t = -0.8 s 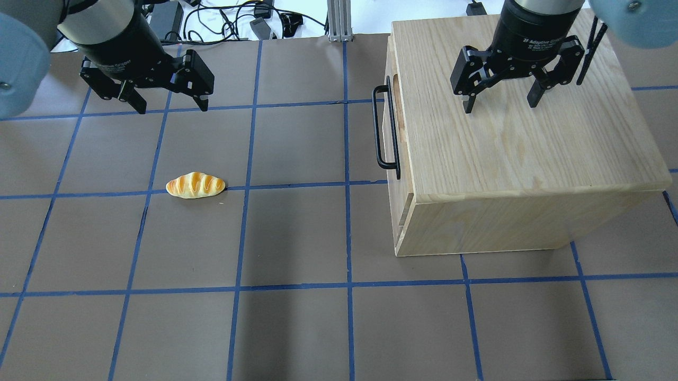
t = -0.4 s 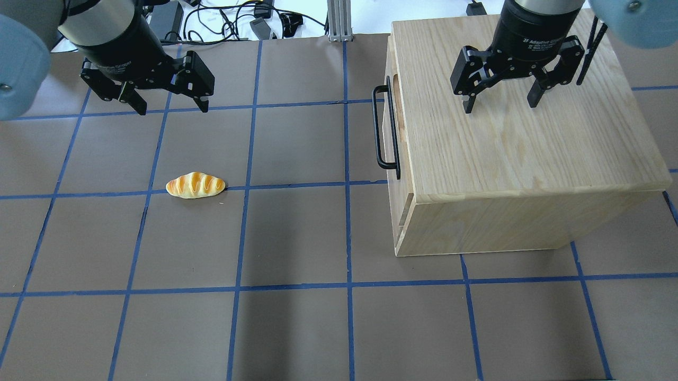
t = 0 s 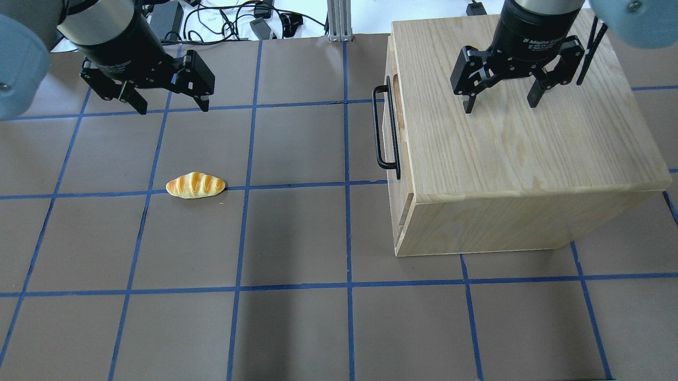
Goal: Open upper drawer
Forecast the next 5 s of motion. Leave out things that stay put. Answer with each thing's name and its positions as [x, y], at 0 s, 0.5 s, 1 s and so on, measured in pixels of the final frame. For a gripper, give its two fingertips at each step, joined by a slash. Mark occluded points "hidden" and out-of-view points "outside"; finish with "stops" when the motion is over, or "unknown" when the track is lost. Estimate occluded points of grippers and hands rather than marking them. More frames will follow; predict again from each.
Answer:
wooden upper drawer with black handle: [462, 129] [462, 129] [462, 129] [462, 129] [462, 129] [462, 129] [459, 129] [437, 130] [372, 133] [336, 135] [333, 135]
left gripper: [143, 113]/[206, 110] [145, 113]/[207, 111] [164, 115]/[224, 111] [184, 116]/[242, 111] [271, 116]/[323, 104] [308, 127]/[357, 117] [332, 135]/[380, 127] [311, 134]/[357, 129] [248, 130]/[292, 123] [202, 128]/[247, 120] [165, 123]/[216, 115]

